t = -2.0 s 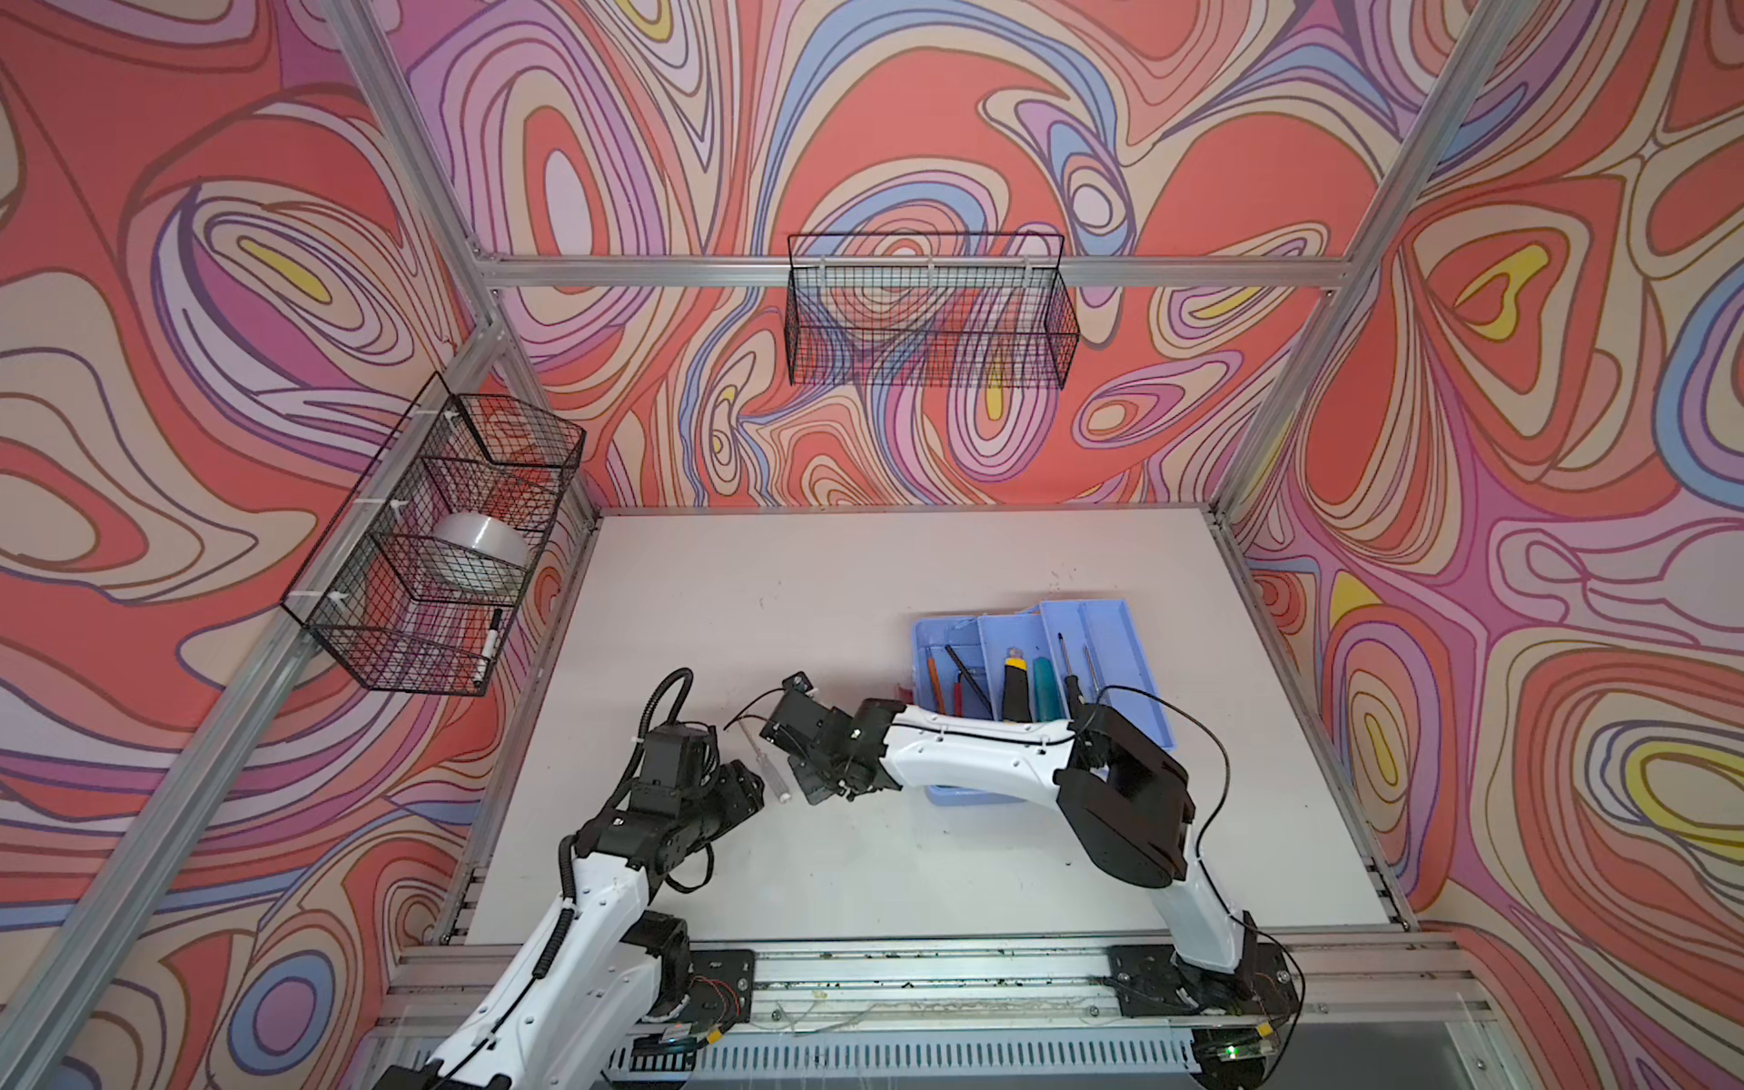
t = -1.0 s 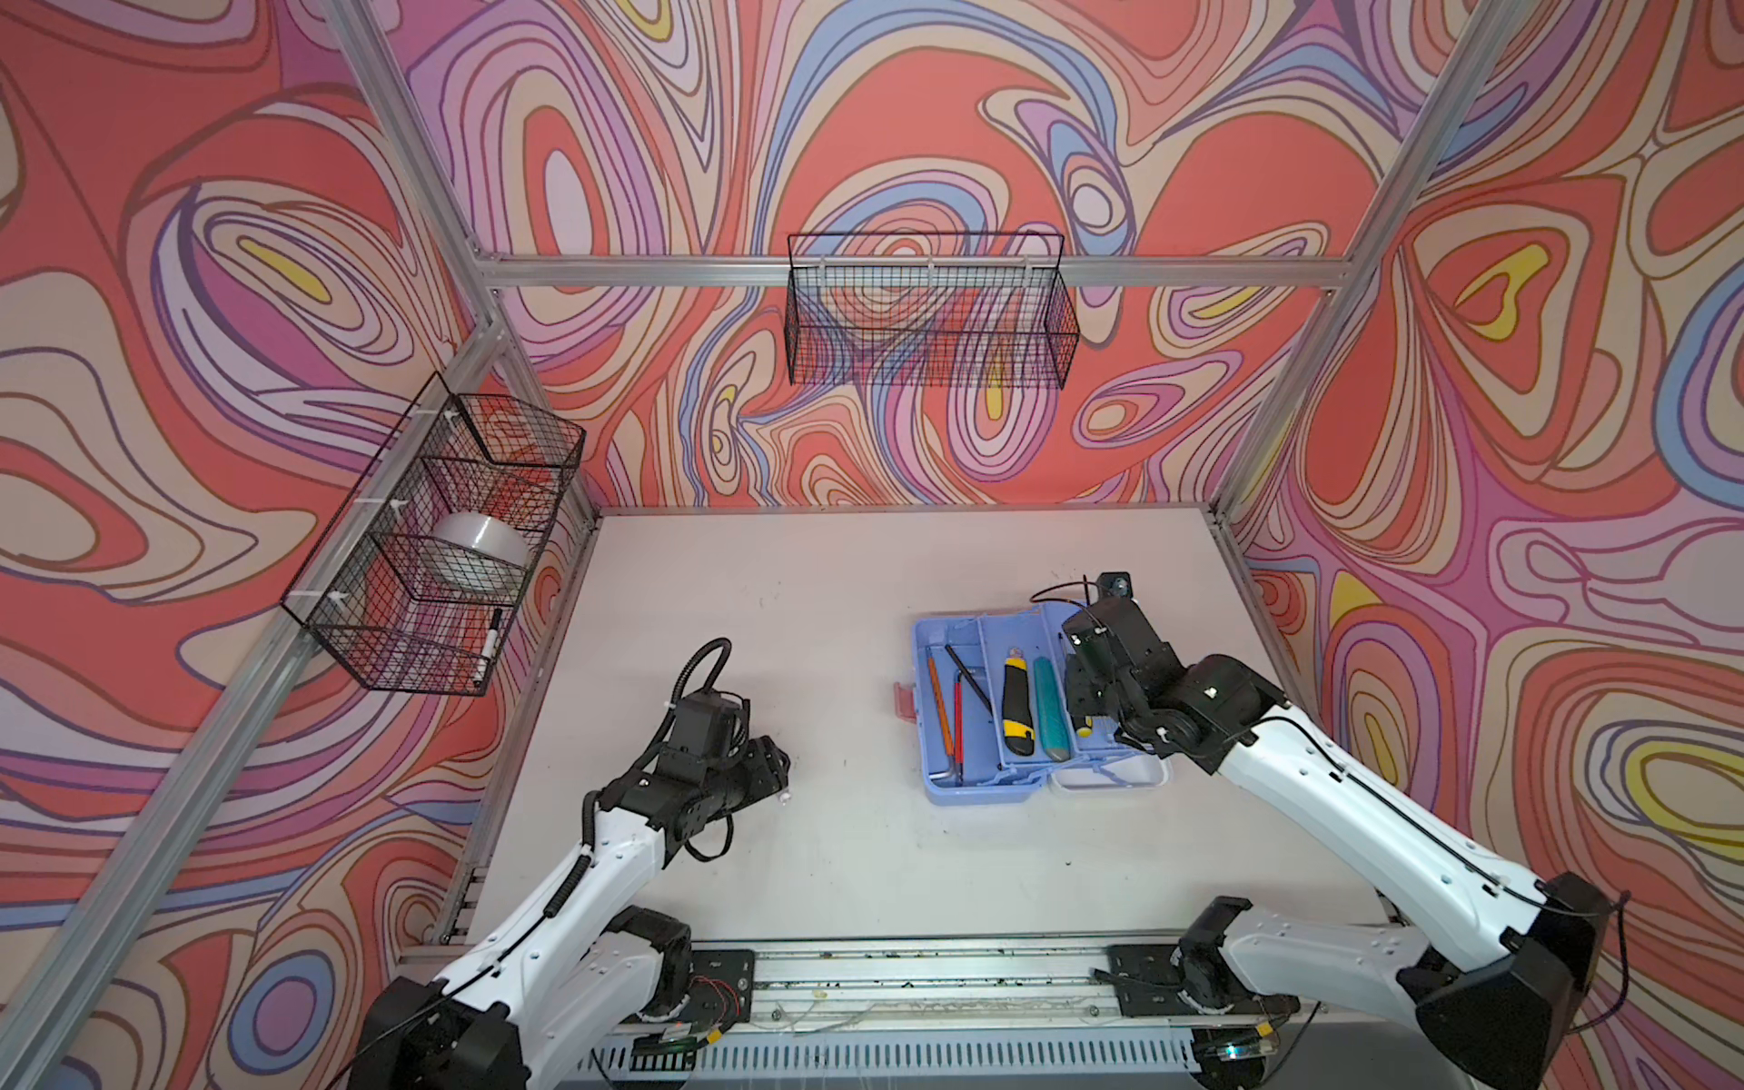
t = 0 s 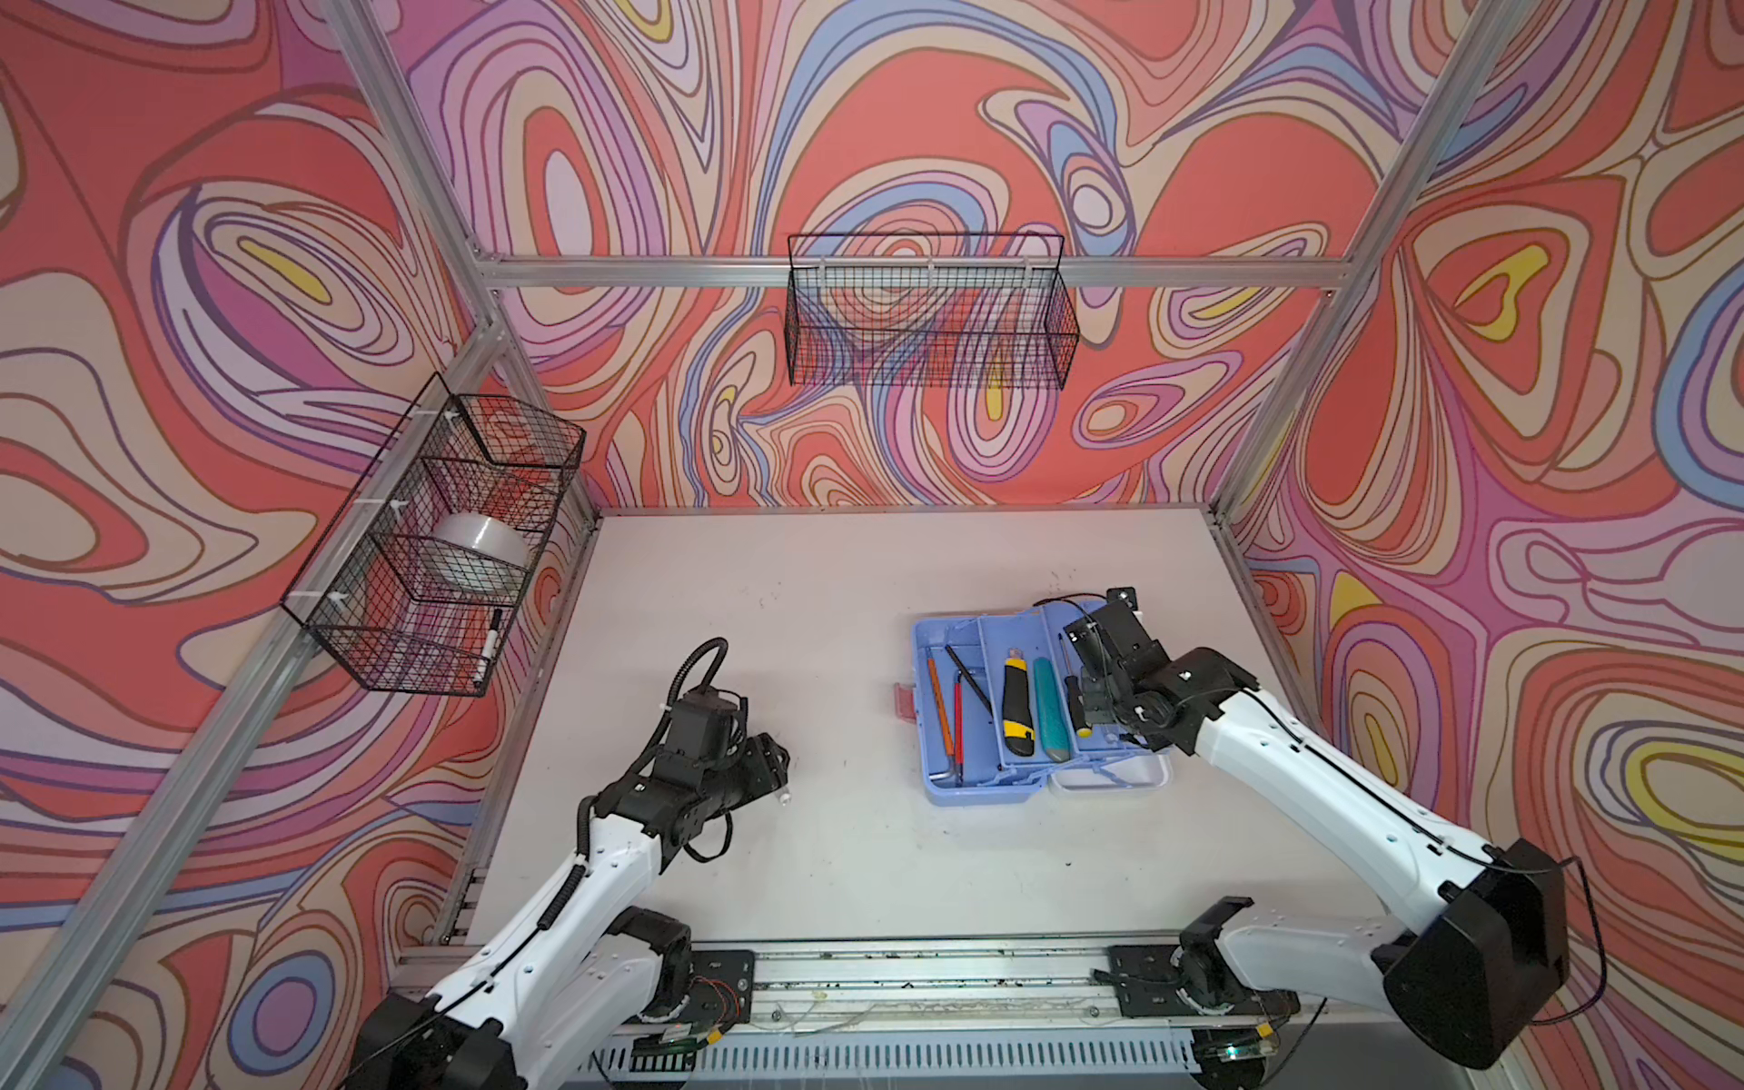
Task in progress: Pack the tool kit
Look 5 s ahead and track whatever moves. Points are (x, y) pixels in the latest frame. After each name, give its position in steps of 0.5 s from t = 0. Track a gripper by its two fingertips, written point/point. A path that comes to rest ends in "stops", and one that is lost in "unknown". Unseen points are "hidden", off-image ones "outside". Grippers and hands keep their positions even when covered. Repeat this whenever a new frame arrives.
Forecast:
robot's left gripper: (748, 775)/(784, 757) (747, 779)/(783, 761) (745, 776)/(781, 758) (741, 780)/(779, 761) (721, 772)/(757, 747) (700, 794)/(731, 761) (702, 804)/(730, 769) stops
robot's right gripper: (1116, 684)/(1132, 683) (1122, 690)/(1138, 689) (1118, 691)/(1143, 690) (1051, 645)/(1075, 643) (902, 703)/(930, 692) (792, 771)/(820, 754) (770, 787)/(793, 772) (767, 788)/(787, 775) (775, 780)/(789, 770) (780, 777)/(790, 770) (793, 774)/(801, 768)

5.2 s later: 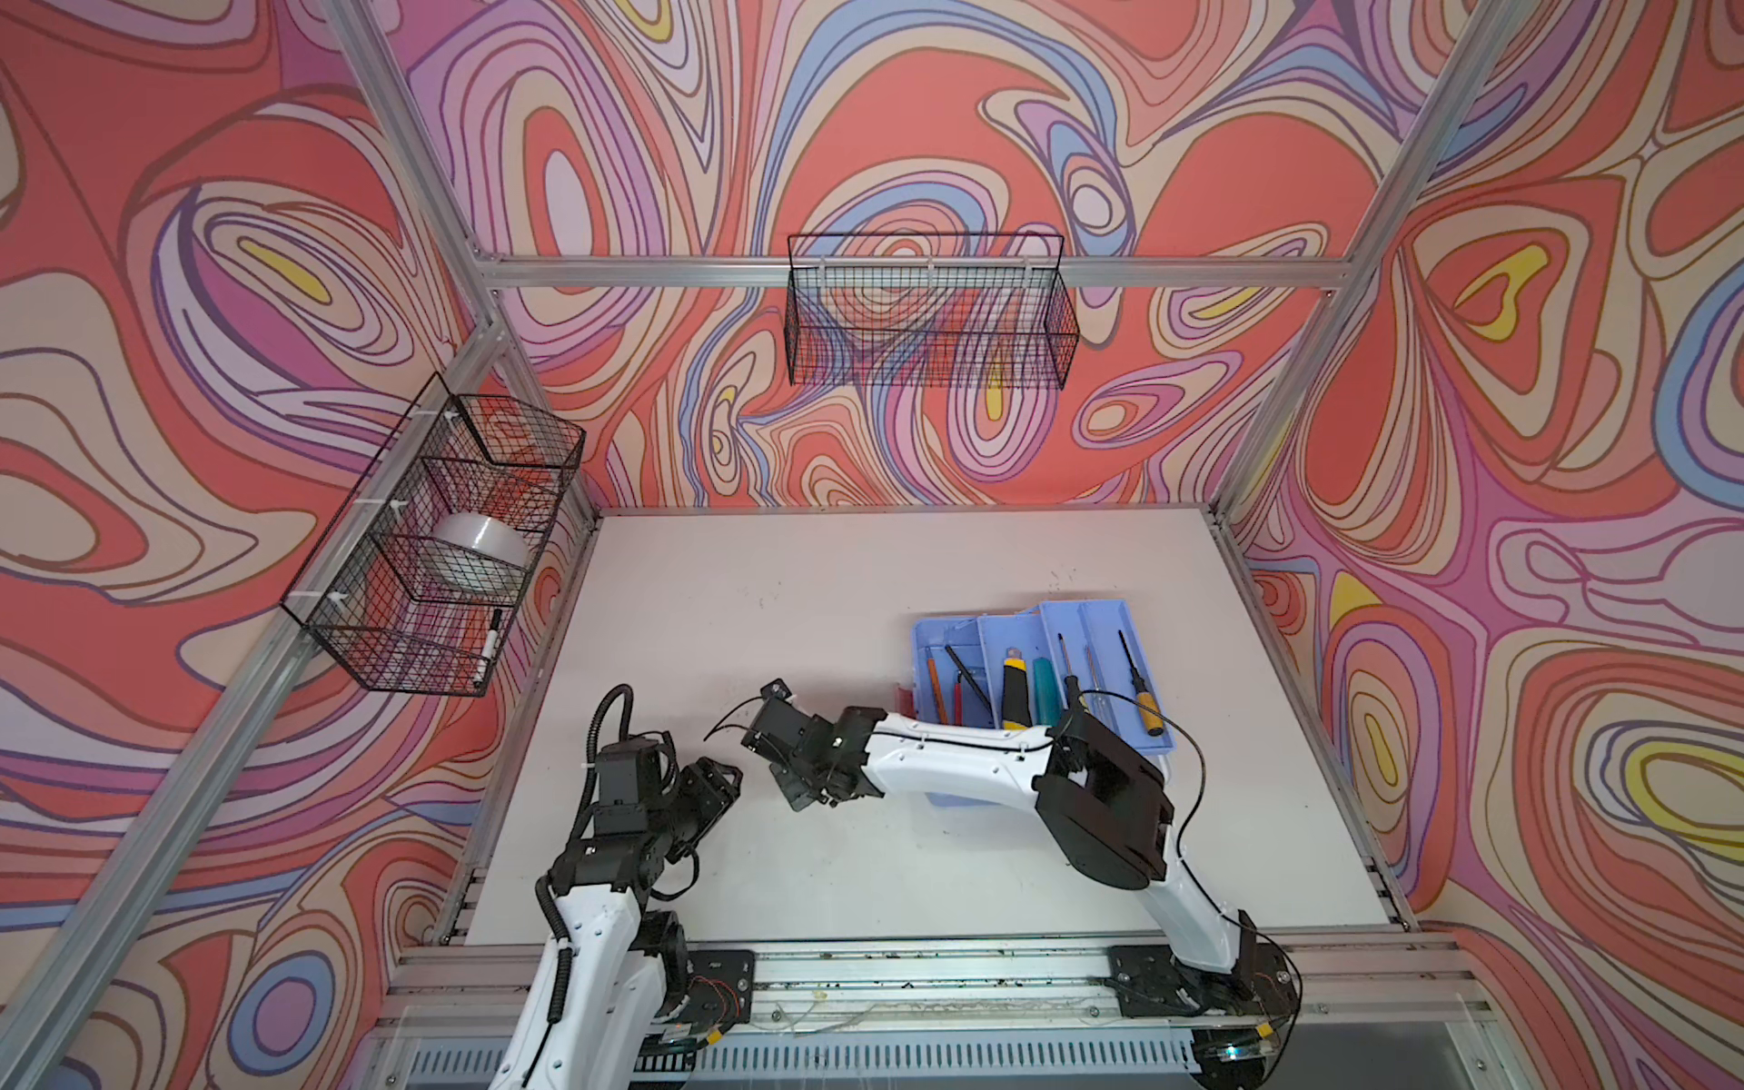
robot's left gripper: (710, 807)/(737, 775) (735, 773)/(769, 751) (794, 738)/(831, 724) (801, 733)/(838, 720) (803, 732)/(840, 720) (816, 715)/(854, 703) (848, 680)/(886, 670) (886, 640)/(923, 631) (897, 652)/(923, 647) (915, 643)/(917, 643) (902, 644)/(905, 643)
robot's right gripper: (801, 766)/(810, 760) (872, 720)/(882, 716) (1050, 666)/(1062, 665) (1117, 680)/(1129, 680) (1130, 702)/(1142, 701) (1125, 707)/(1137, 706) (1119, 706)/(1144, 705) (1116, 670)/(1142, 672) (1105, 666)/(1130, 668) (1097, 673)/(1122, 676) (1096, 679)/(1120, 681)

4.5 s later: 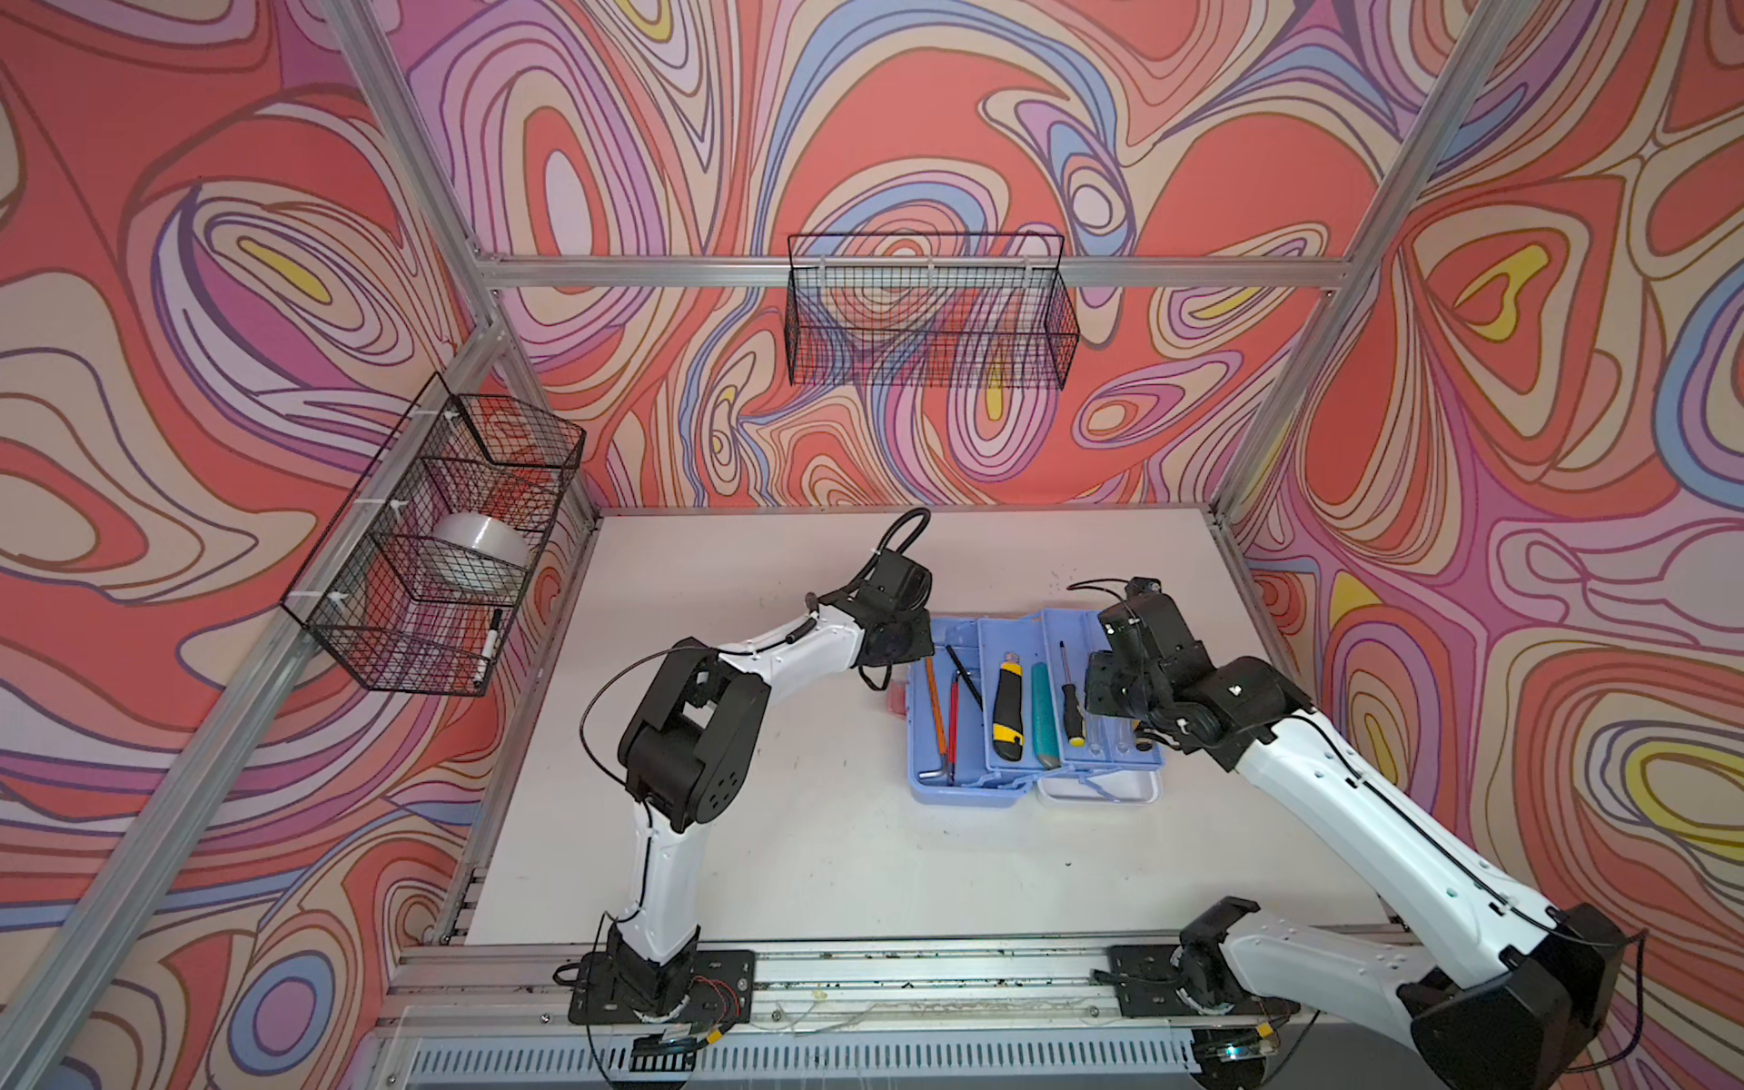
blue toolbox with white lid: (1030, 706) (1008, 702) (989, 699) (976, 696) (962, 692) (962, 692) (962, 692) (964, 692) (975, 690) (978, 687) (964, 682)
orange-handled screwdriver: hidden hidden (1090, 682) (1075, 676) (1060, 670) (1060, 670) (1060, 670) (1062, 671) (1068, 668) (1057, 662) (1023, 665)
thin clear screwdriver: hidden hidden (1068, 688) (1055, 683) (1041, 679) (1041, 679) (1041, 679) (1043, 679) (1049, 676) (1038, 670) (1004, 673)
robot's left gripper: (915, 643)/(917, 643) (902, 644)/(905, 643) (849, 642)/(852, 642) (842, 641)/(845, 640) (843, 641)/(845, 640) (843, 641)/(845, 640) (843, 641)/(846, 641) (846, 639)/(848, 639) (861, 645)/(864, 645) stops
robot's right gripper: (1097, 673)/(1122, 676) (1096, 679)/(1120, 681) (1103, 672)/(1130, 676) (1131, 700)/(1154, 710) (1093, 740)/(1112, 751) (1082, 747)/(1096, 756) (1078, 751)/(1087, 757) (1080, 751)/(1083, 752) (1103, 741)/(1106, 743) (1110, 712)/(1113, 713) (1085, 698)/(1089, 699)

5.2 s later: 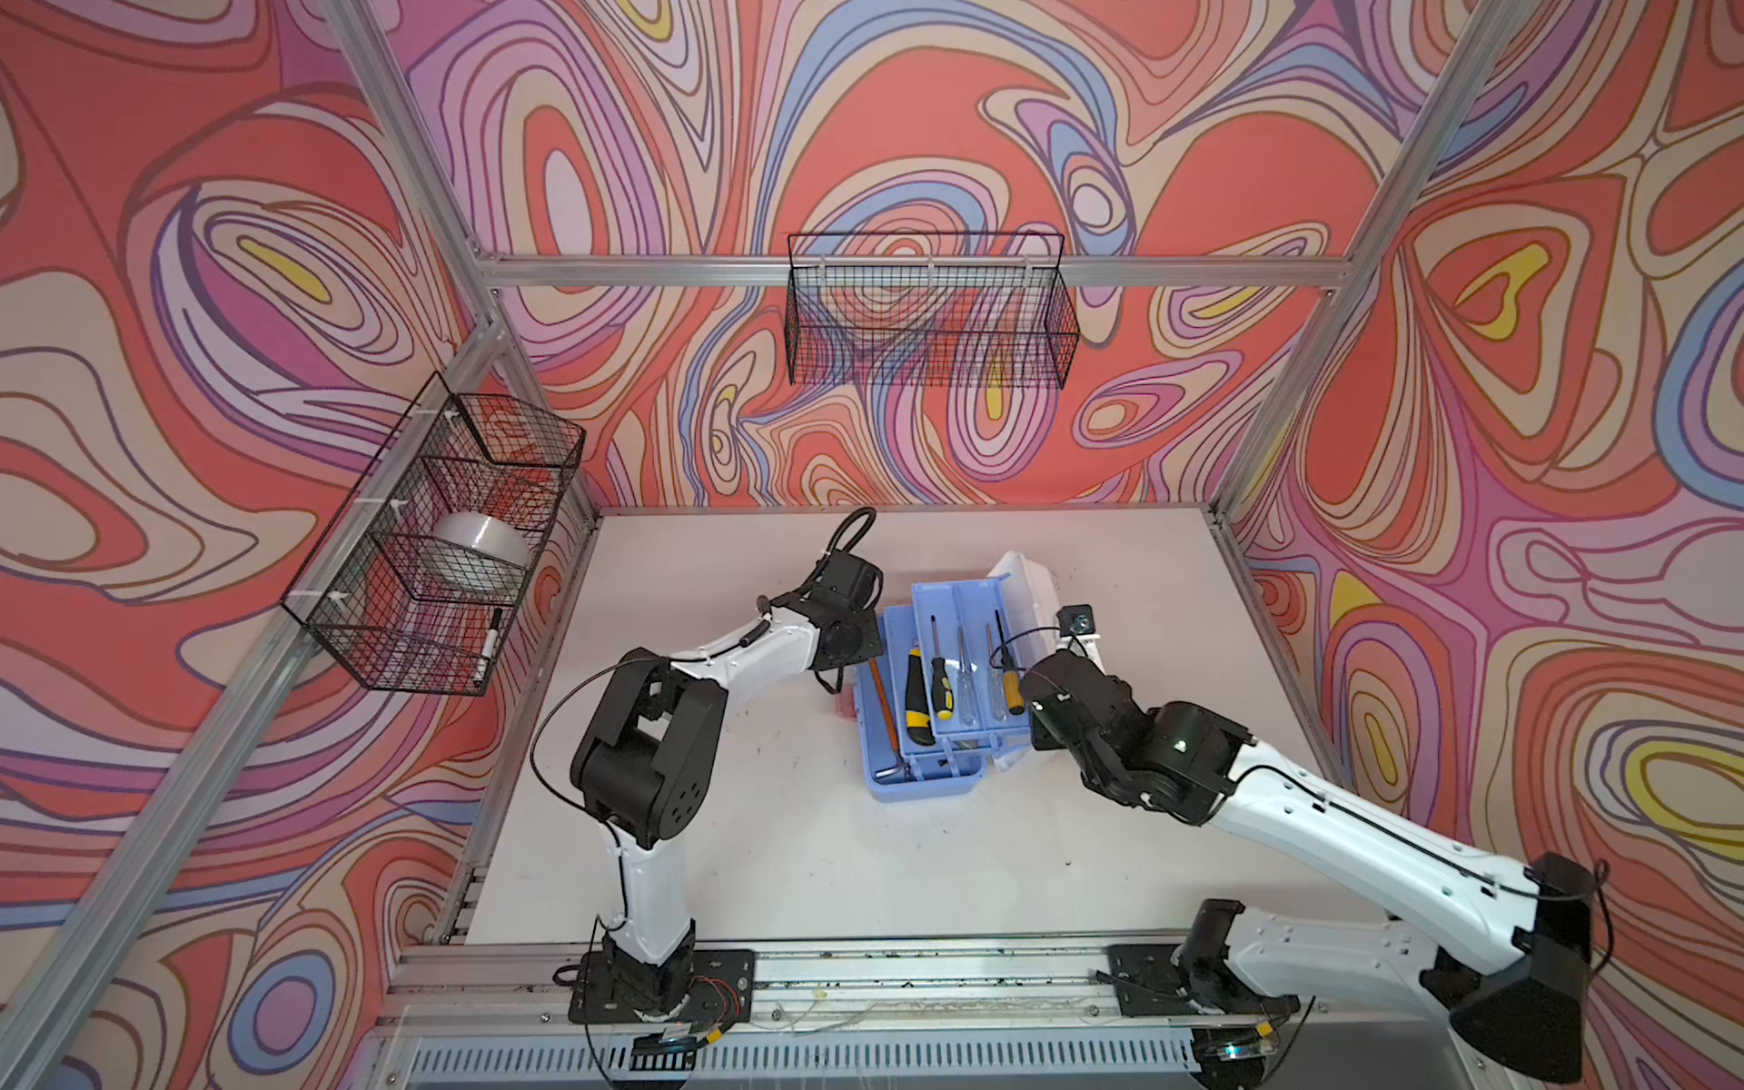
robot's left gripper: (859, 646)/(862, 645) (858, 641)/(860, 640) (870, 645)/(872, 645) (878, 651)/(880, 651) (854, 629)/(883, 625) (818, 626)/(868, 619) (800, 687)/(851, 680) (792, 724)/(840, 715) (818, 755)/(862, 746) (846, 777)/(890, 772) (816, 730)/(854, 723)
robot's right gripper: (1054, 684)/(1058, 684) (959, 676)/(964, 675) (888, 709)/(910, 702) (862, 718)/(889, 708) (869, 712)/(897, 703) (876, 705)/(903, 697) (912, 687)/(932, 683) (889, 696)/(907, 692) (892, 709)/(910, 704) (904, 700)/(922, 695) (911, 698)/(930, 694)

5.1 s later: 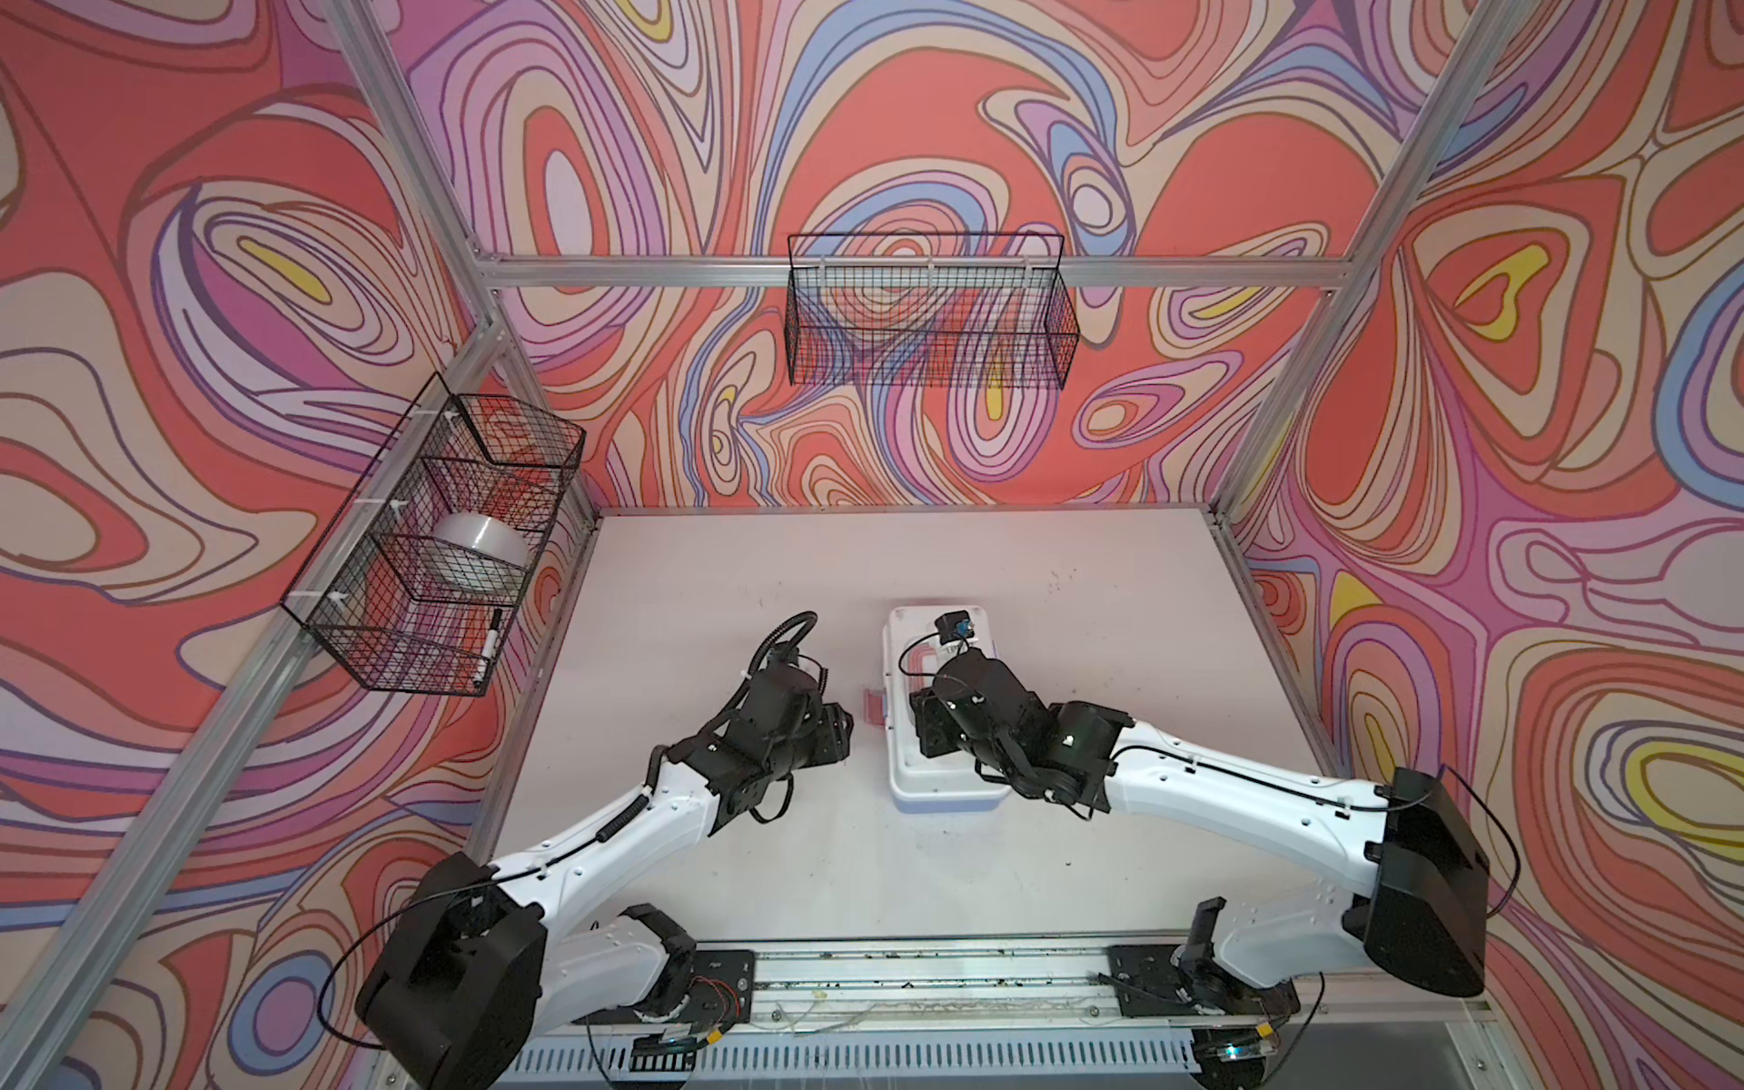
robot's left gripper: (816, 727)/(850, 721) (840, 708)/(868, 703) (853, 708)/(872, 704) (865, 710)/(870, 709) (859, 709)/(860, 709) (854, 706)/(856, 705) (862, 686)/(877, 682) (868, 682)/(882, 678) (876, 688)/(885, 685) (874, 700)/(881, 697) (870, 707)/(881, 704)

